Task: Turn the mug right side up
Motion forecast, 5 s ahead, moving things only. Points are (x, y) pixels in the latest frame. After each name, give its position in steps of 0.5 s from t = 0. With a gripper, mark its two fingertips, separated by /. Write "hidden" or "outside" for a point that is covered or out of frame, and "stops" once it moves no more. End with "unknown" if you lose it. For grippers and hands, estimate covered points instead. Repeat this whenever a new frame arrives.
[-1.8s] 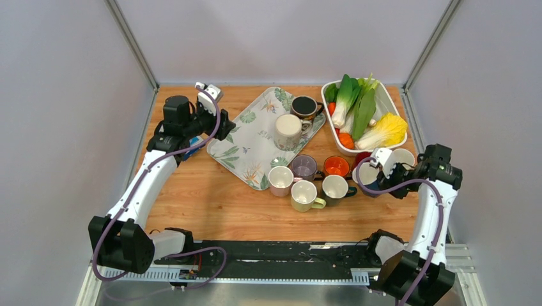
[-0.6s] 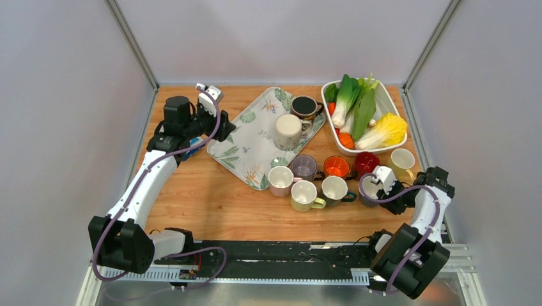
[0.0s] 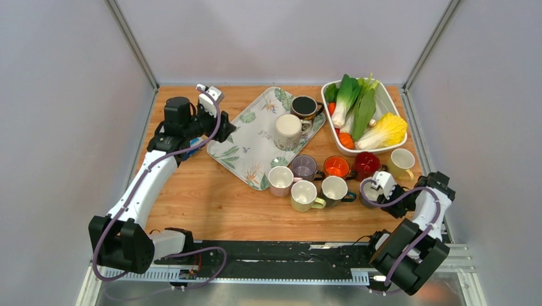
cream floral mug with green interior: (288, 132) (288, 132) (288, 132) (288, 132) (288, 132) (288, 132) (288, 132) (285, 132) (284, 132) (279, 133) (270, 110)
robot's left gripper: (223, 118)/(235, 127) (224, 120)/(236, 128) (224, 120)/(236, 129) (225, 120)/(237, 128) (228, 121)/(239, 130) (227, 129)/(237, 139) (224, 134)/(235, 144) (224, 135)/(235, 145) (224, 134)/(235, 144) (225, 133)/(235, 143) (232, 127)/(241, 142)
robot's right gripper: (381, 208)/(384, 202) (379, 204)/(381, 201) (379, 205)/(382, 198) (394, 198)/(402, 180) (357, 151)/(368, 128) (316, 137)/(321, 120) (303, 137)/(305, 120) (298, 142)/(299, 130) (295, 142)/(296, 134) (292, 142)/(292, 139) (275, 128)/(276, 127)

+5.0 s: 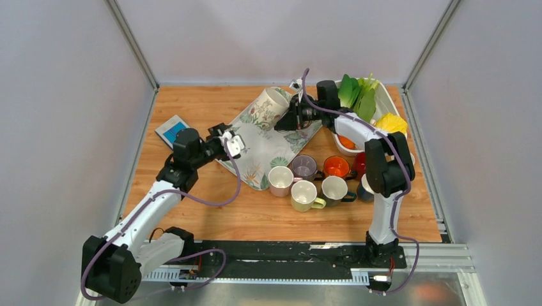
cream floral mug with green interior: (269, 108) (268, 114) (266, 117) (262, 122) (258, 120) (241, 142) (240, 141) (240, 144) stops
robot's left gripper: (233, 126)/(241, 142) (237, 110)/(244, 124) (247, 113)/(251, 125) (251, 115)/(253, 121) (249, 111)/(250, 112) (237, 128)/(238, 129) (234, 132)/(235, 133) (235, 135)/(236, 136) (237, 134)/(238, 135) (236, 136)/(238, 137) (231, 127)/(241, 135)
robot's right gripper: (274, 127)/(275, 126) (274, 136)/(274, 137) (272, 135)/(272, 136) (268, 140)/(267, 141) (270, 131)/(269, 129) (288, 120)/(294, 94) (277, 158)/(274, 132) (265, 157)/(263, 134) (260, 152)/(259, 139) (261, 152)/(260, 148) (262, 151)/(262, 148)

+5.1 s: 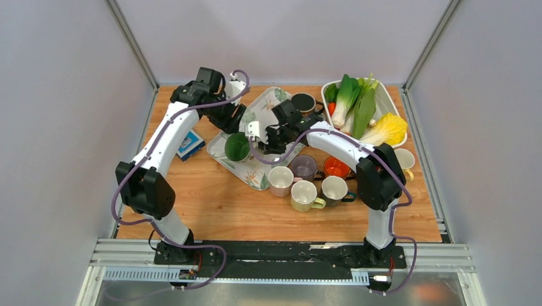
cream floral mug with green interior: (241, 148) (244, 150) (252, 150) (252, 150) (251, 148) (252, 136) (274, 115) (333, 103) (388, 130) (400, 157) (409, 168)
robot's left gripper: (228, 123)/(239, 131) (220, 130)/(231, 137) (224, 138)/(235, 143) (227, 139)/(237, 144) (227, 139)/(237, 144) (218, 128)/(228, 132) (213, 121)/(224, 125) (218, 123)/(228, 126) (219, 124)/(229, 127) (220, 133)/(229, 136) (220, 135)/(229, 139)
robot's right gripper: (265, 152)/(265, 148) (267, 155)/(267, 151) (267, 155)/(267, 143) (269, 156)/(269, 146) (268, 155)/(268, 152) (268, 144)/(269, 141) (283, 123)/(284, 120) (350, 117)/(353, 114) (393, 154)/(398, 152) (406, 177)/(411, 176) (423, 191)/(428, 191)

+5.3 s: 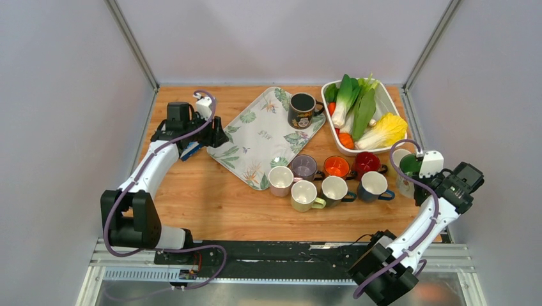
cream floral mug with green interior: (411, 175) (411, 172) (413, 178) (420, 181) (414, 185) (412, 186) (409, 184) (404, 177) (402, 176) stops
robot's right gripper: (416, 196)/(420, 195) (416, 191)/(420, 190) (421, 198)/(425, 197) (440, 203)/(444, 200) (429, 202)/(432, 199) (426, 200)/(428, 197) (426, 199)/(428, 195) (415, 192)/(417, 188) (414, 193)/(416, 190) (413, 207)/(419, 196) (432, 192)/(446, 173)

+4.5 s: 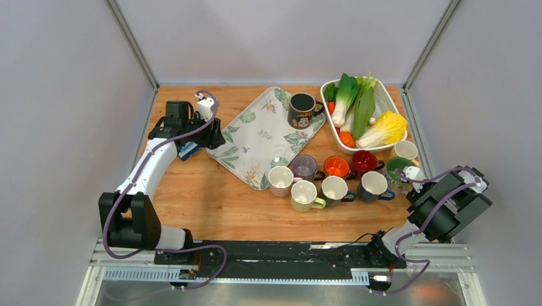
black skull mug with red interior: (302, 110) (302, 110) (302, 110) (302, 110) (300, 111) (288, 117) (276, 122) (270, 126) (264, 132) (263, 134) (259, 131)
robot's left gripper: (217, 137)/(225, 141) (221, 139)/(229, 142) (224, 140)/(232, 144) (219, 143)/(227, 149) (219, 146)/(227, 152) (220, 146)/(227, 152) (218, 147)/(226, 153) (217, 147)/(225, 154) (218, 148)/(225, 155) (218, 147)/(225, 154) (227, 145)/(233, 157)
robot's right gripper: (413, 208)/(419, 196) (432, 189)/(448, 168) (347, 135)/(357, 116) (294, 117)/(301, 102) (296, 118)/(303, 103) (266, 128)/(272, 115) (298, 118)/(303, 99) (287, 128)/(286, 109) (282, 142)/(282, 125) (279, 145)/(280, 136) (277, 143)/(278, 140)

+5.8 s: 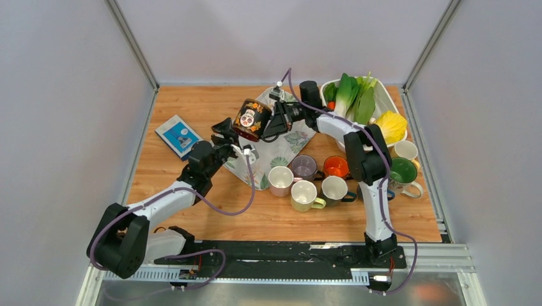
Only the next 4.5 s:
black skull mug with red interior: (252, 119) (250, 122) (236, 133) (230, 141) (234, 144) (234, 144) (246, 142) (280, 124) (340, 112) (382, 123)
robot's left gripper: (231, 119)/(237, 131) (237, 117)/(237, 117) (226, 120)/(226, 120) (224, 132)/(224, 133) (227, 136)/(228, 136) (227, 139)/(228, 139) (223, 123)/(234, 131) (213, 112)/(226, 122) (224, 114)/(234, 122) (226, 108)/(236, 116)
robot's right gripper: (263, 134)/(263, 135) (260, 139)/(260, 141) (269, 107)/(274, 106) (283, 131)/(286, 107) (263, 150)/(262, 132) (256, 148)/(255, 142) (266, 150)/(265, 146) (296, 122)/(297, 118) (357, 122)/(360, 119) (405, 165)/(411, 163)

